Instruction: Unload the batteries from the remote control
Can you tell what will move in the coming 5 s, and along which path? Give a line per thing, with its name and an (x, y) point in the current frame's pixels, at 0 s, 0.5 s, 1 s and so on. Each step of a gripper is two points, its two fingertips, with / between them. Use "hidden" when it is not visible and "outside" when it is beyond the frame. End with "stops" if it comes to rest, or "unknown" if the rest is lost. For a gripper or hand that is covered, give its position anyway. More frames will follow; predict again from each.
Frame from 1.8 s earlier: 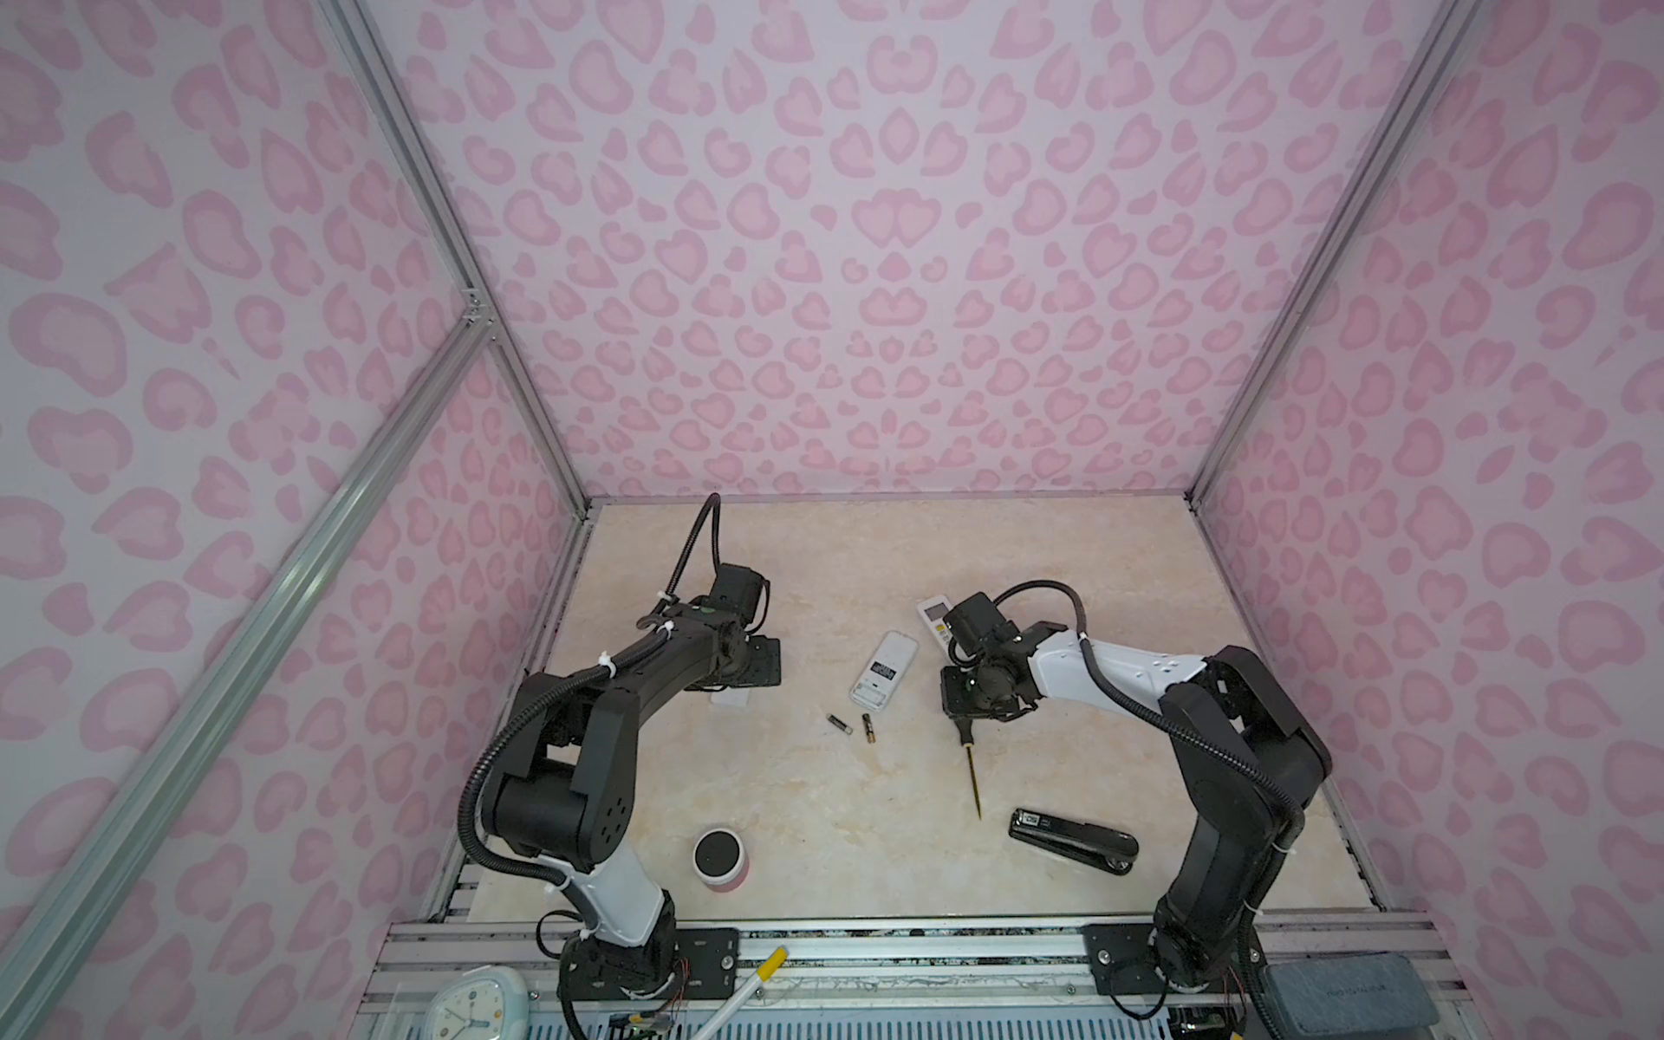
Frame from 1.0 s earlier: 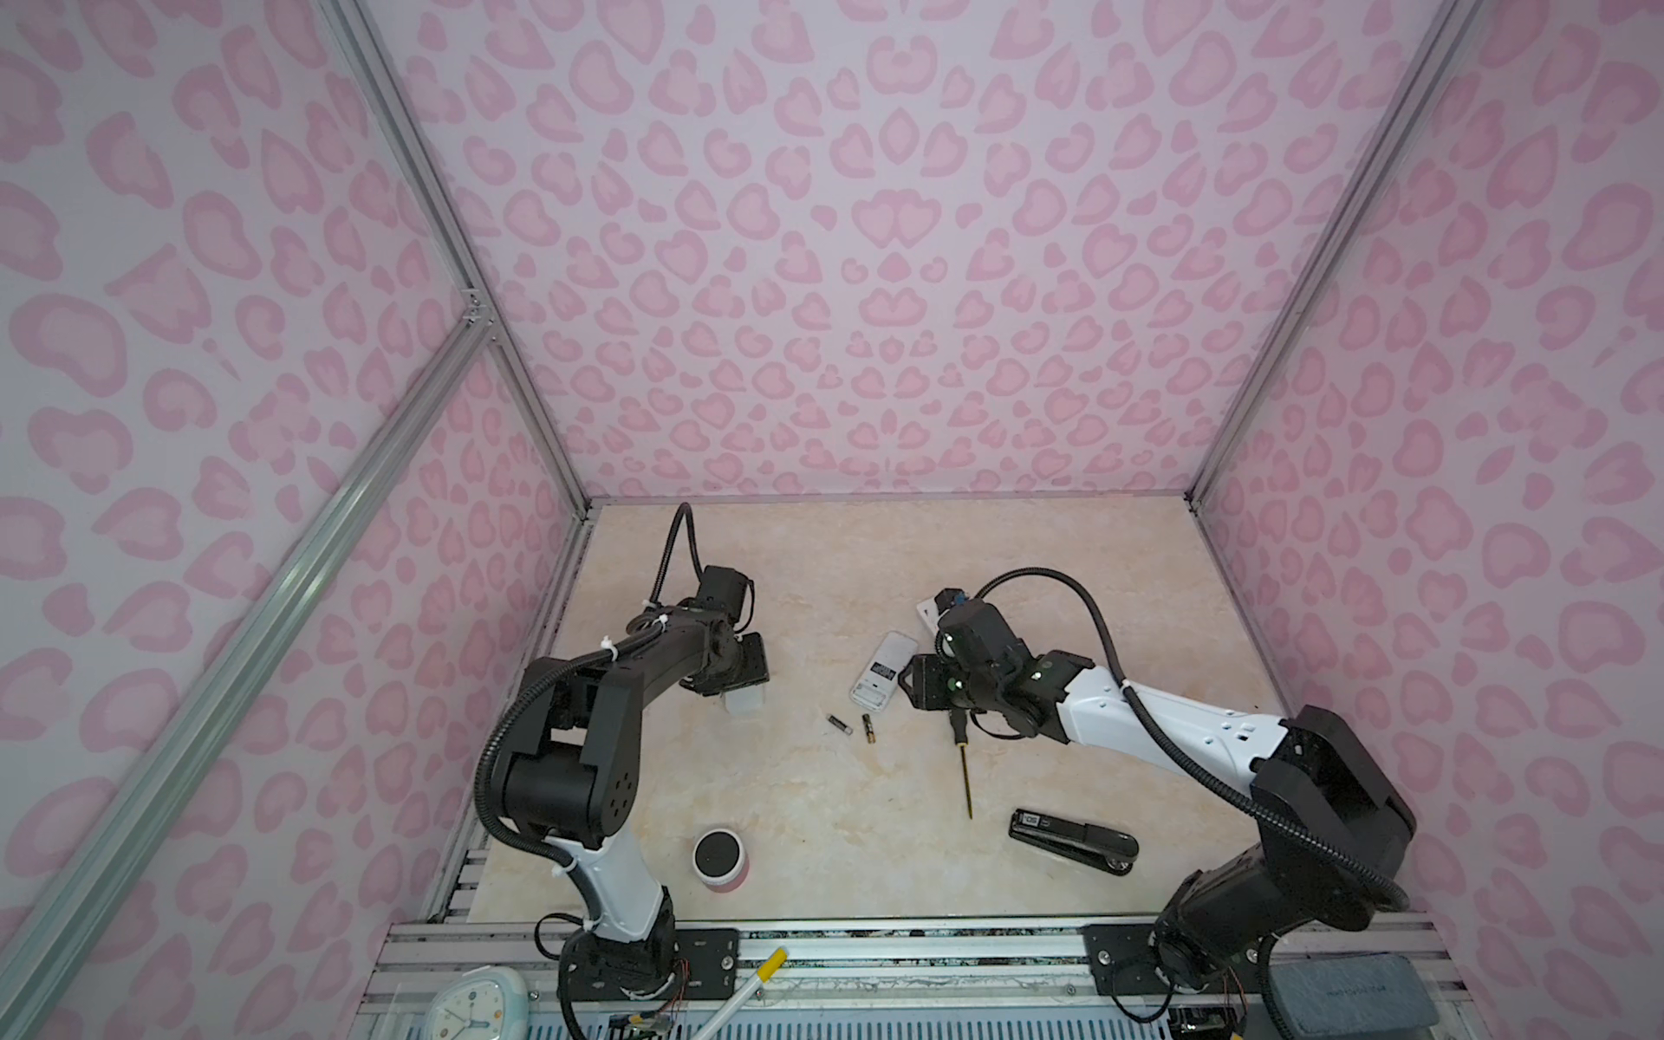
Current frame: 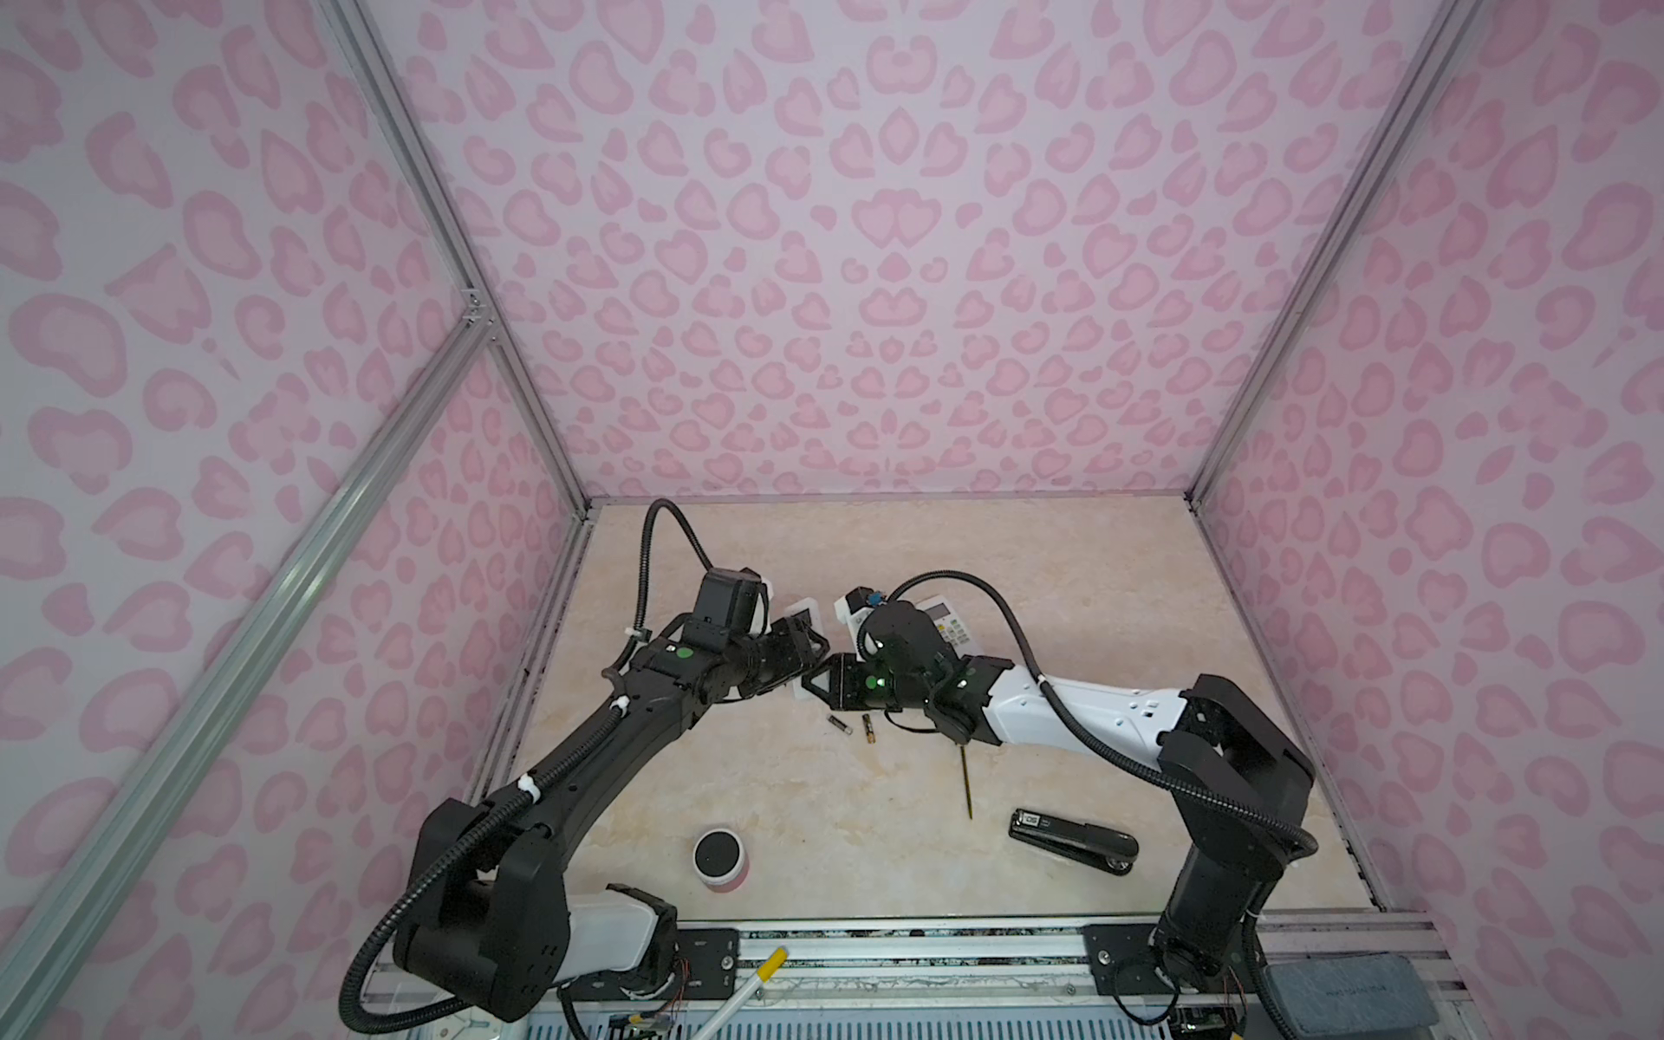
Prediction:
white remote with red batteries: (803, 647) (819, 637) (798, 663) (798, 663) (799, 647) (803, 624) (800, 622) (797, 621) (794, 625) (791, 637) (771, 666)
robot's left gripper: (800, 661)/(828, 647) (760, 643)/(796, 617) (776, 654)/(798, 623) (786, 649)/(791, 640) (784, 628)/(789, 623) (789, 610)/(793, 606) (787, 609)/(791, 605) (783, 606)/(786, 602) (779, 613)/(782, 609) (777, 625)/(780, 621) (756, 653)/(759, 648)
robot's right gripper: (805, 680)/(813, 680) (826, 673)/(832, 670) (828, 687)/(834, 681) (822, 692)/(847, 660) (851, 647)/(888, 642) (829, 639)/(846, 646) (829, 635)/(844, 647) (833, 633)/(838, 639) (835, 639)/(840, 645) (831, 637)/(833, 639) (834, 626)/(835, 627)

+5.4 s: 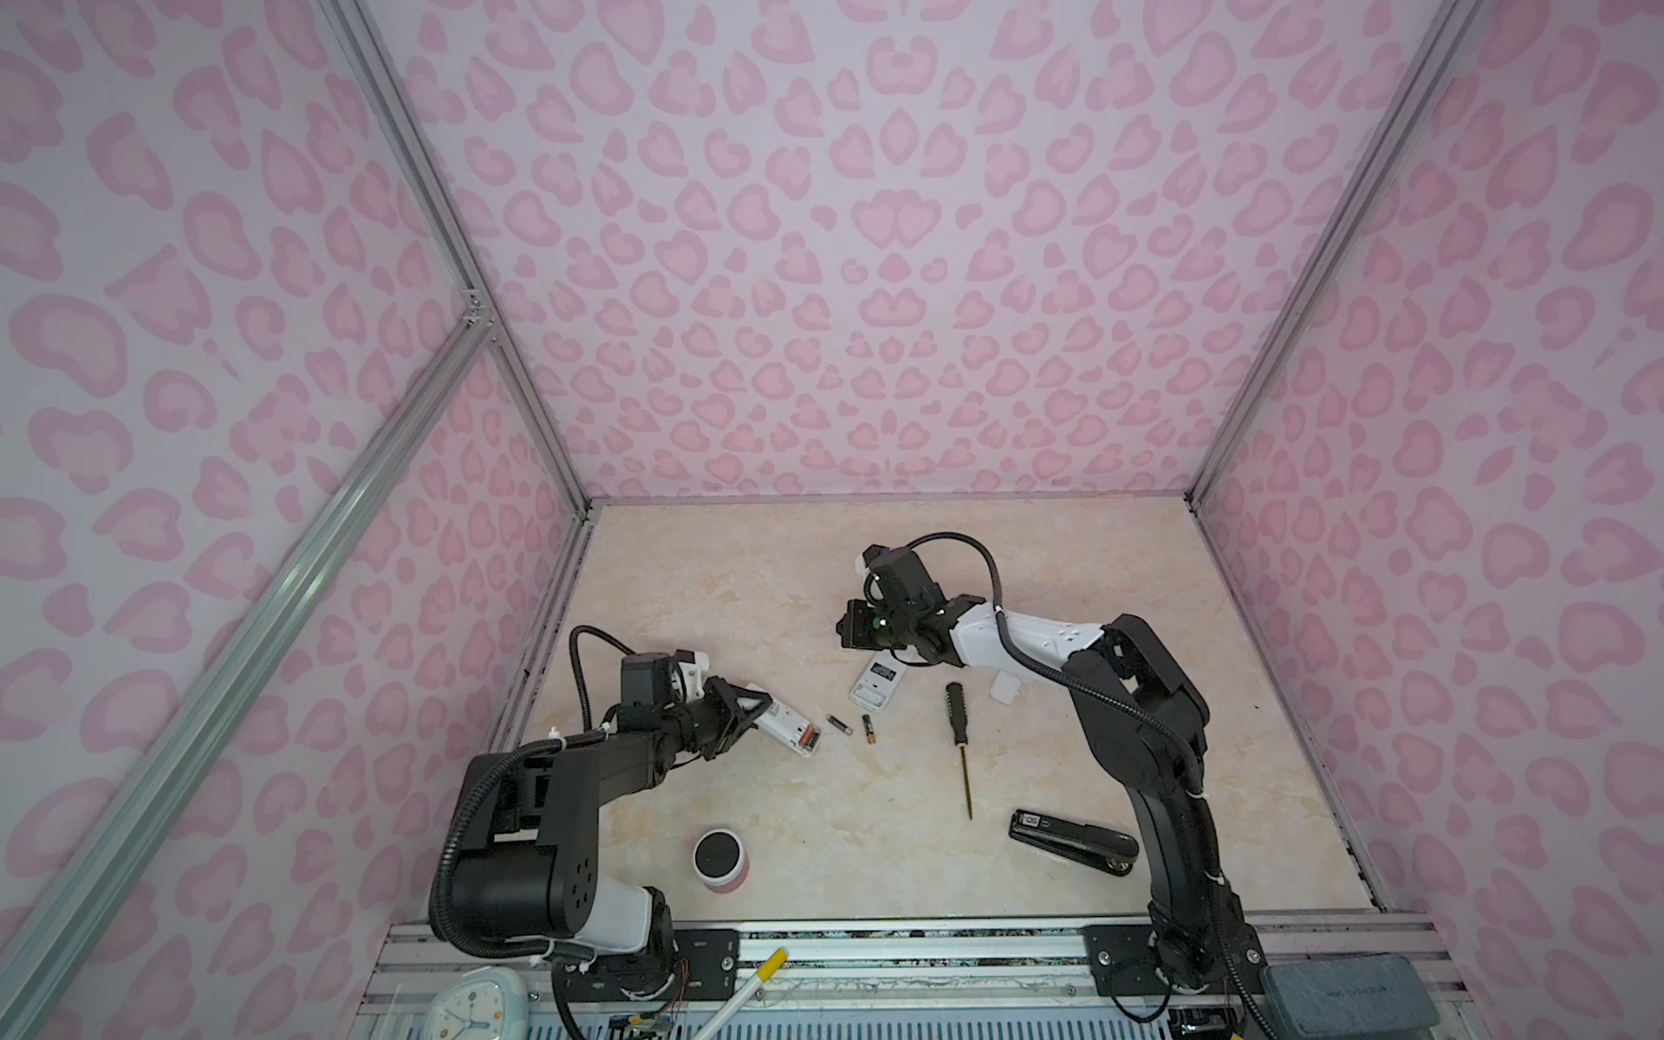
black-handled screwdriver: (962, 751) (962, 751) (962, 751) (968, 749) (954, 743) (945, 723) (898, 687) (868, 660) (858, 651) (860, 654) (872, 658)
robot's left gripper: (767, 707)/(770, 700) (752, 718)/(784, 682) (745, 711)/(796, 688) (723, 706)/(783, 696) (727, 703)/(788, 694) (743, 710)/(801, 694) (733, 700)/(792, 685) (810, 682)/(854, 695) (857, 691)/(858, 692) (853, 694)/(854, 695) (796, 688)/(837, 699)
robot's right gripper: (838, 626)/(839, 626) (845, 621)/(869, 620) (919, 674)/(950, 673) (931, 707)/(964, 707) (942, 711)/(947, 711) (922, 689)/(932, 689) (855, 660)/(864, 660) (873, 604)/(882, 606) (859, 608)/(866, 611) (838, 606)/(855, 611) (864, 605)/(876, 605)

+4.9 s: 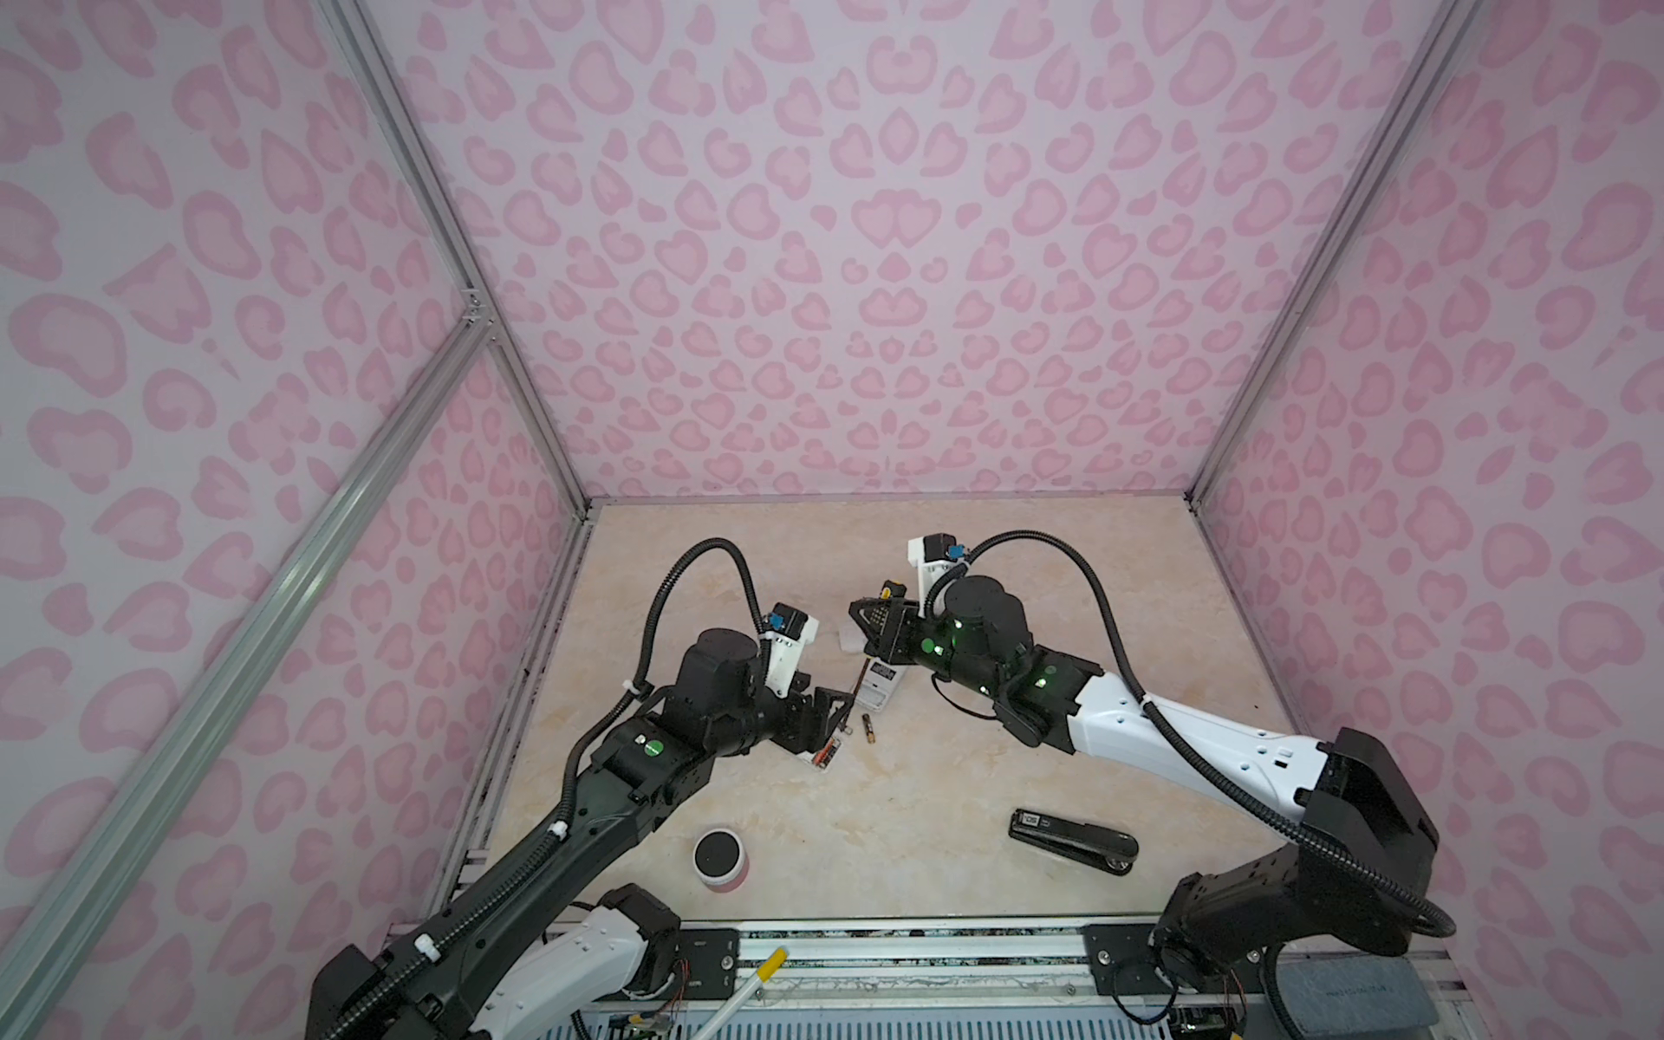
black-handled screwdriver: (868, 658) (887, 659) (900, 662) (866, 680) (823, 697) (819, 697) (818, 702) (805, 715) stops
robot's left gripper: (813, 681)/(852, 700) (751, 766)/(783, 745) (779, 733)/(800, 716) (779, 714)/(799, 697) (770, 764)/(787, 745) (786, 734)/(798, 721) (791, 714)/(806, 698) (771, 766)/(786, 749) (770, 782)/(783, 768) stops
robot's right gripper: (854, 607)/(865, 608) (884, 613)/(896, 612) (881, 620)/(893, 618) (836, 650)/(847, 644) (778, 687)/(784, 674) (794, 665)/(801, 653) (784, 686)/(790, 673) (765, 706)/(769, 692) stops

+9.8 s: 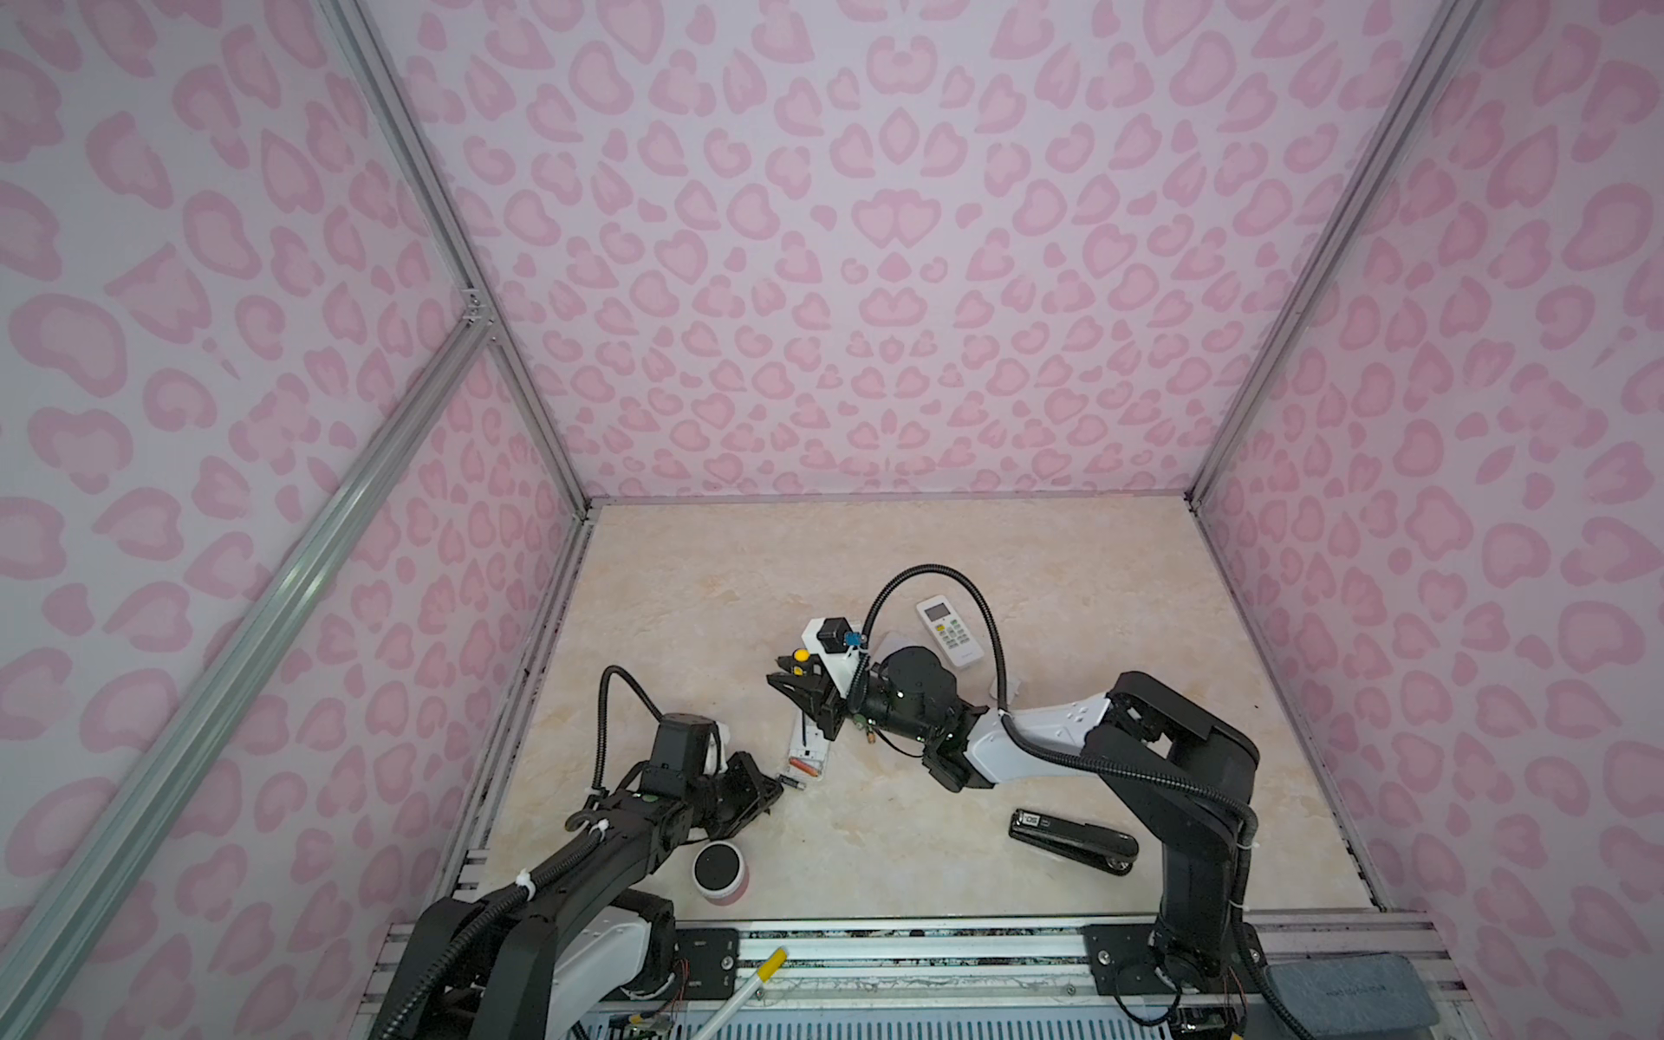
black-handled screwdriver: (803, 705) (801, 715) (806, 708) (811, 705) (811, 706) (811, 707) (811, 707) (852, 678) (933, 677) (958, 745) (946, 751)
robot's left gripper: (779, 792)/(782, 788) (779, 795)/(783, 791) (785, 796)/(789, 792) (786, 794)/(790, 790) (786, 794)/(790, 790) (787, 793)/(790, 790) (781, 795)/(788, 789) (767, 782)/(782, 770) (768, 713)/(791, 703) (800, 695)/(824, 687) (792, 699)/(817, 691)
robot's right gripper: (771, 676)/(778, 664) (769, 695)/(776, 683) (778, 671)/(785, 662) (784, 674)/(790, 665) (784, 678)/(790, 669) (787, 672)/(793, 665) (786, 678)/(792, 670) (815, 641)/(821, 635) (948, 619)/(960, 619) (927, 720)/(943, 716) (919, 693)/(954, 686)

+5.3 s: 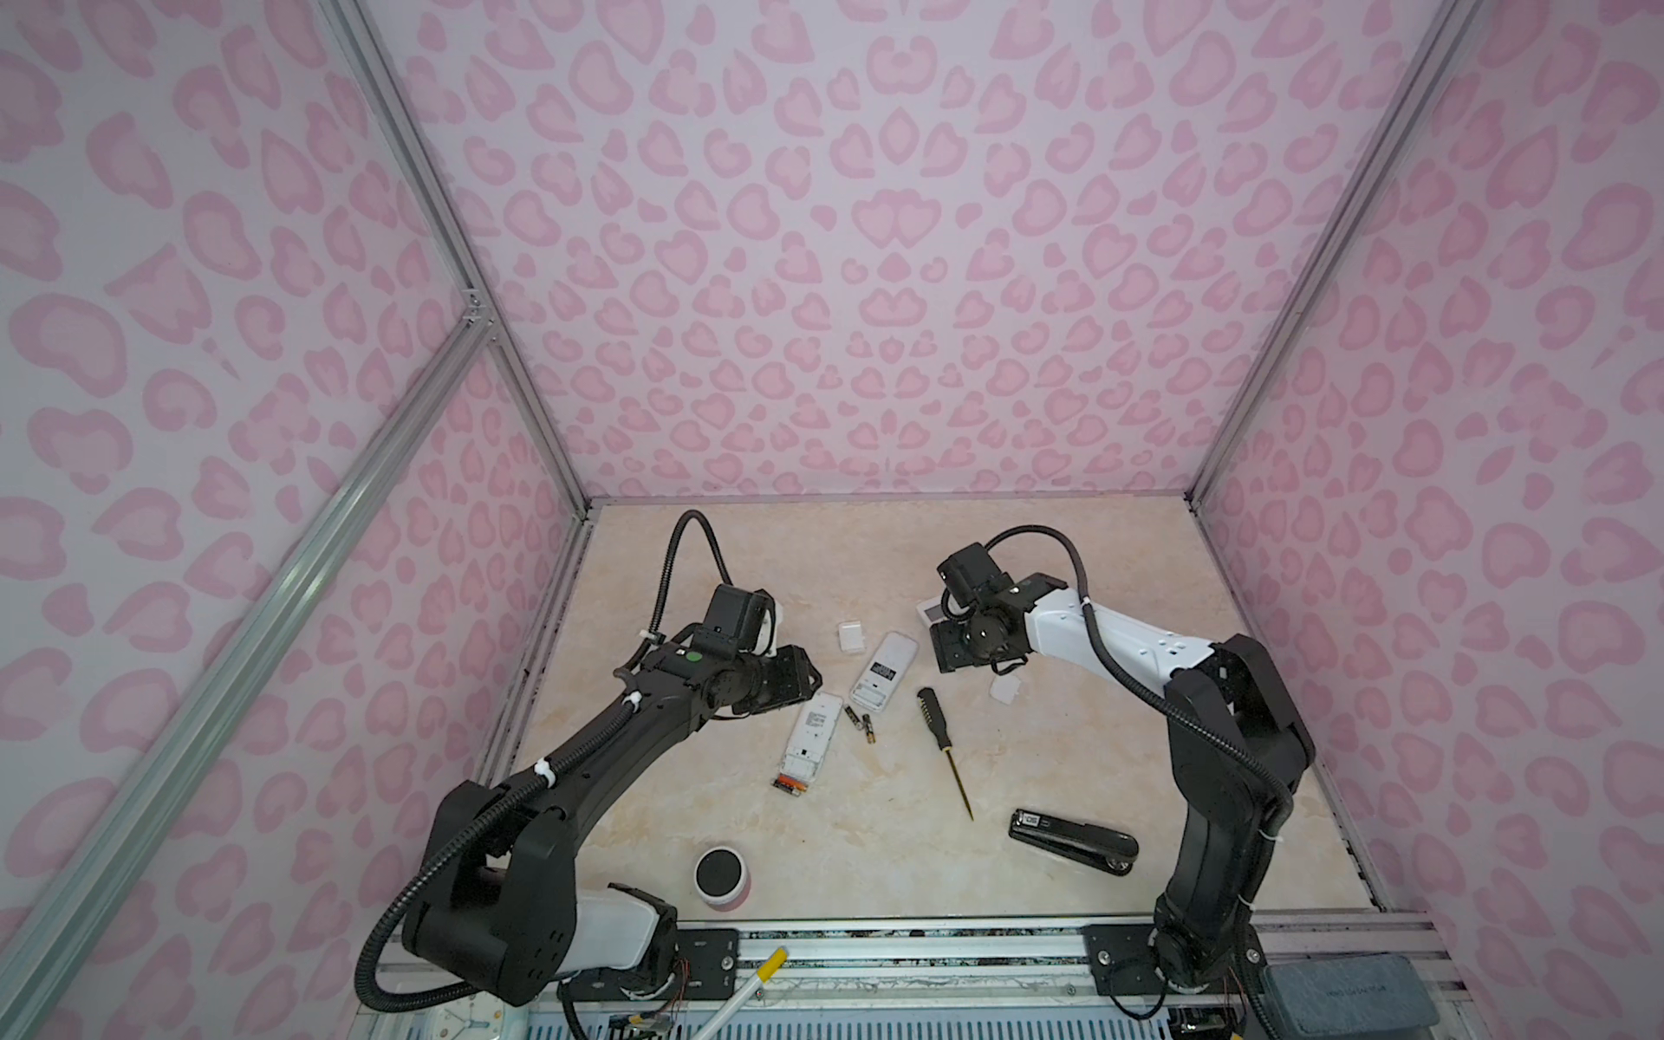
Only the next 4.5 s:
white remote with display and coloured buttons: (949, 629) (949, 629) (946, 627) (933, 622) (888, 636) (863, 652) stops
robot's left gripper: (795, 687)/(821, 680) (801, 684)/(827, 676) (809, 678)/(835, 669) (808, 672)/(833, 662) (831, 640)/(856, 628) (853, 622)/(858, 620) (852, 614)/(858, 612) (862, 606)/(866, 606) stops
robot's right gripper: (939, 656)/(983, 647) (941, 656)/(984, 646) (939, 649)/(959, 644) (928, 653)/(954, 647) (877, 667)/(902, 655) (852, 678)/(878, 661) (873, 654)/(885, 649) (863, 644)/(855, 644) (857, 659)/(858, 654) (856, 667)/(858, 664)

